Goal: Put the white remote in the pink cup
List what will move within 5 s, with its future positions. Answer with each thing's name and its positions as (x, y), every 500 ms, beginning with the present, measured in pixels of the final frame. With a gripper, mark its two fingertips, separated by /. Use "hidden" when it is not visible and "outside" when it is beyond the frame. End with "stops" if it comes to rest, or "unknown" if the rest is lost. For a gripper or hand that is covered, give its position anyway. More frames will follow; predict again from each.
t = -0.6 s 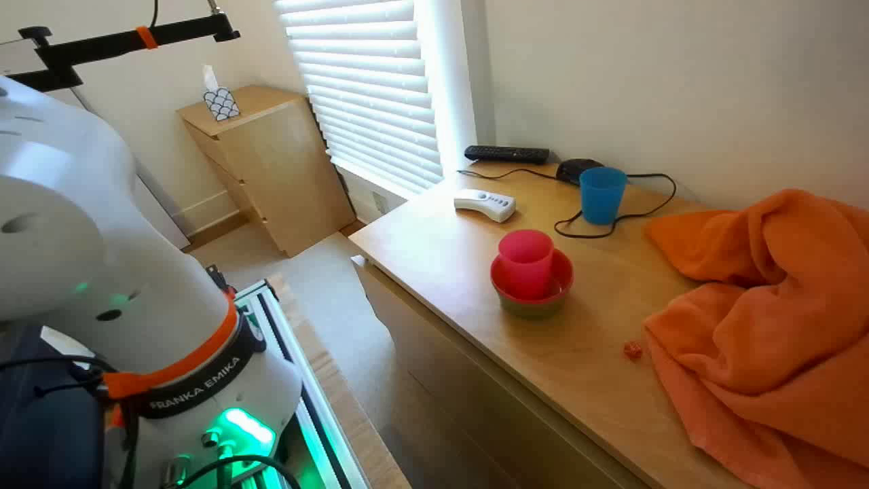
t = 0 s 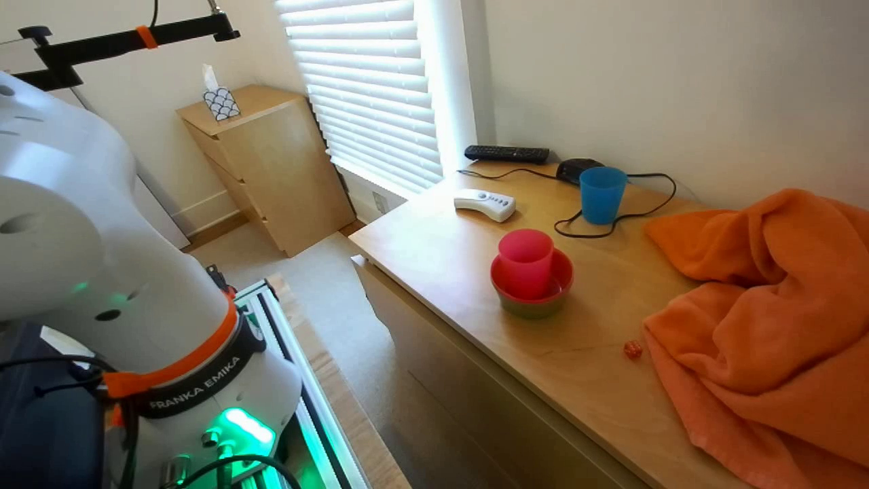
white remote: (485, 204) (485, 204) (485, 204) (485, 204) (485, 204) (494, 197) (513, 182) (531, 169) (538, 179) (526, 188) (536, 193)
black robot gripper: outside outside (482, 178)/(470, 164) (464, 191)/(473, 169) (468, 210)/(485, 187) (485, 211)/(502, 191) (505, 198)/(516, 181) (524, 187)/(529, 172) (524, 200)/(524, 182) (510, 208)/(511, 189) (520, 213)/(521, 194)

